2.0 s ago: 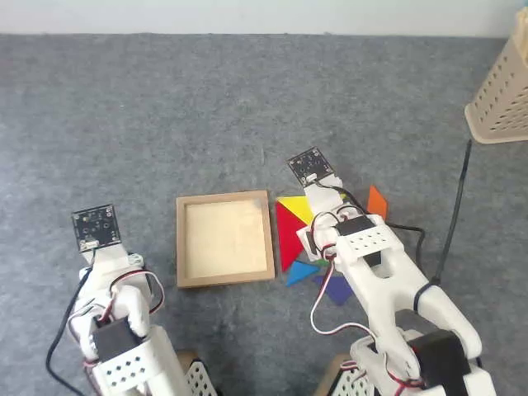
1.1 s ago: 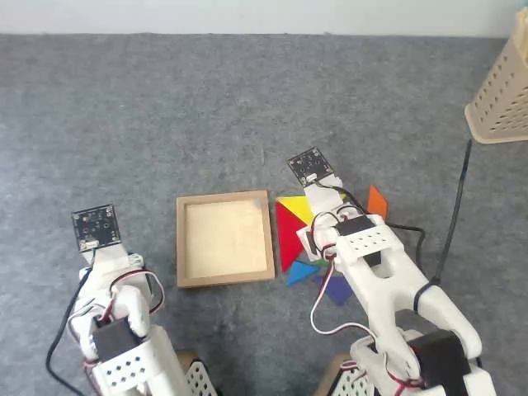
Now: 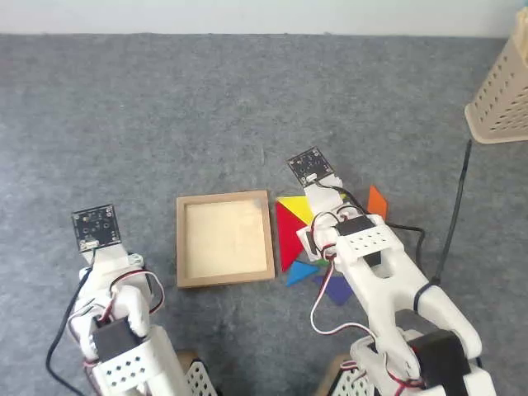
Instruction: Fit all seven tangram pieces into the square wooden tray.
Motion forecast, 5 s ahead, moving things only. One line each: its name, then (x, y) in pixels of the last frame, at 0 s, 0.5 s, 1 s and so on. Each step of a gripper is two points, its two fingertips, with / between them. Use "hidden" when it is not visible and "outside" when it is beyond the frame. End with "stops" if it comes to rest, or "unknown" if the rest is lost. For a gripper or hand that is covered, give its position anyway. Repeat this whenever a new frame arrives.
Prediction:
large red triangle: (291, 233) (291, 233) (291, 233) (291, 233) (291, 233) (293, 232) (294, 228) (291, 221) (283, 209) (255, 211) (220, 229)
right gripper: (318, 233)/(327, 229) (304, 227)/(313, 222) (293, 225)/(306, 218) (287, 231)/(307, 219) (281, 237)/(308, 221) (279, 239)/(303, 224) (286, 230)/(301, 220) (286, 225)/(297, 217) (280, 215)/(291, 208) (255, 219)/(265, 212) (222, 236)/(232, 229)

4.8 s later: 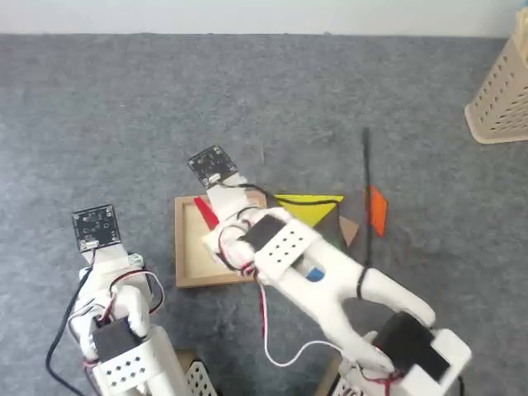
large red triangle: (219, 225) (222, 234) (218, 236) (214, 237) (209, 238) (211, 238) (232, 237) (235, 236) (230, 238) (224, 240) (224, 240)
large yellow triangle: (309, 207) (309, 207) (309, 207) (309, 207) (309, 207) (310, 207) (319, 208) stops
square wooden tray: (224, 238) (224, 238) (223, 239) (222, 239) (223, 239) (229, 239) (250, 236) stops
right gripper: (222, 234)/(232, 227) (221, 239)/(232, 232) (229, 240)/(240, 231) (236, 241)/(248, 229) (241, 236)/(252, 227) (252, 231)/(261, 223) (277, 222)/(285, 216) (275, 220)/(284, 215) (293, 212)/(303, 207) (310, 205)/(322, 199) (312, 211)/(326, 197)

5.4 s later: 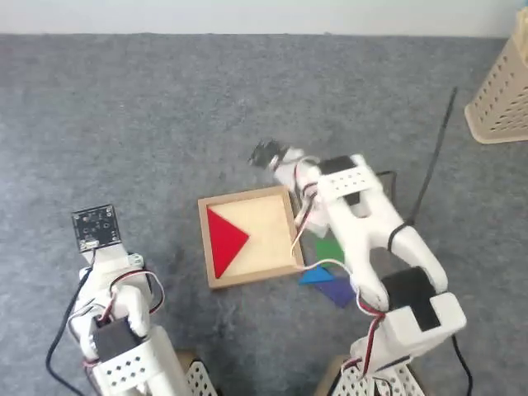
large red triangle: (224, 240) (224, 240) (224, 240) (223, 240) (223, 240) (223, 240) (222, 241) (221, 243) (220, 244) (220, 244) (213, 248)
large yellow triangle: (323, 209) (324, 208) (328, 204) (325, 199) (305, 199) (285, 198) (270, 202) (263, 211) (257, 219) (250, 220) (233, 221)
square wooden tray: (251, 237) (251, 237) (250, 237) (249, 237) (249, 237) (249, 237) (249, 238) (248, 239) (247, 241) (247, 241) (239, 245)
right gripper: (313, 216)/(330, 196) (313, 223)/(328, 195) (315, 212)/(329, 189) (315, 201)/(326, 186) (302, 193)/(313, 181) (288, 185)/(299, 176) (279, 182)/(290, 175) (276, 188)/(285, 182) (281, 197)/(290, 191) (276, 211)/(285, 205) (261, 221)/(269, 215)

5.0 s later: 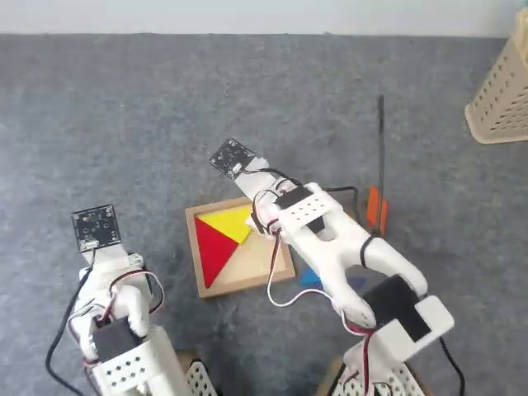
large red triangle: (213, 248) (213, 248) (213, 248) (213, 248) (215, 248) (222, 247) (229, 246) (234, 245) (236, 244) stops
large yellow triangle: (233, 221) (233, 221) (233, 221) (233, 221) (236, 220) (242, 218) (247, 216) (252, 215) (256, 215) stops
square wooden tray: (239, 245) (239, 245) (239, 245) (239, 245) (242, 244) (247, 242) (253, 240) (258, 238) (261, 238) stops
right gripper: (261, 221)/(269, 215) (266, 219)/(274, 212) (268, 218)/(276, 212) (265, 220)/(274, 215) (268, 221)/(277, 215) (278, 217)/(286, 212) (287, 214)/(295, 210) (296, 213)/(304, 209) (306, 215)/(315, 212) (314, 217)/(323, 214) (314, 217)/(323, 214)

